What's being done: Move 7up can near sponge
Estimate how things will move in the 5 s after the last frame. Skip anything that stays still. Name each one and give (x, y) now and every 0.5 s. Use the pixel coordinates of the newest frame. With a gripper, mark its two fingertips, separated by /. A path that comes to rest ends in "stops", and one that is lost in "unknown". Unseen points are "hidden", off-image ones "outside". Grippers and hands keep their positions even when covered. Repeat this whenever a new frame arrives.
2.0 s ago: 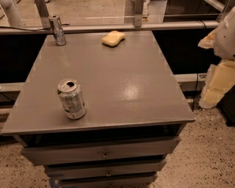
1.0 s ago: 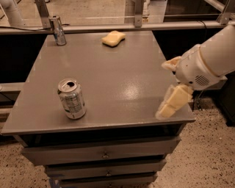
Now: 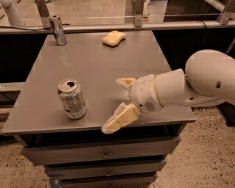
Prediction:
silver 7up can: (72, 99) (72, 99) (72, 99) (71, 97) (71, 95) (71, 94) (82, 89) (113, 69) (124, 61) (128, 56) (134, 45)
white gripper with yellow fingers: (105, 130)/(117, 81) (102, 130)/(116, 81) (93, 128)/(111, 79) (80, 120)/(96, 82) (67, 112)/(80, 85) (59, 105)/(70, 87) (71, 100)/(82, 83) (102, 83)/(115, 63) (113, 75)/(127, 55) (117, 69)/(130, 50) (124, 56)/(136, 40)

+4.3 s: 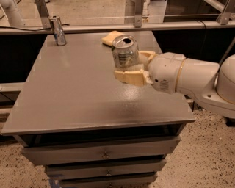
silver 7up can: (126, 59) (132, 48) (138, 37) (140, 31) (131, 32) (125, 33) (123, 32) (122, 32) (124, 34) (125, 36) (125, 37)
white gripper with yellow fingers: (115, 73)/(129, 53) (122, 60)/(134, 44) (128, 47)/(140, 34) (130, 38)/(140, 28) (123, 39)/(132, 29) (117, 39)/(126, 30) (115, 38)/(124, 29) (114, 38)/(124, 28) (112, 40)/(125, 28) (110, 43)/(127, 28) (113, 44)/(135, 27)

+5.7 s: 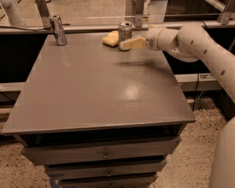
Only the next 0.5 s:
white gripper with yellow fingers: (121, 45)/(149, 26) (141, 43)/(167, 20)

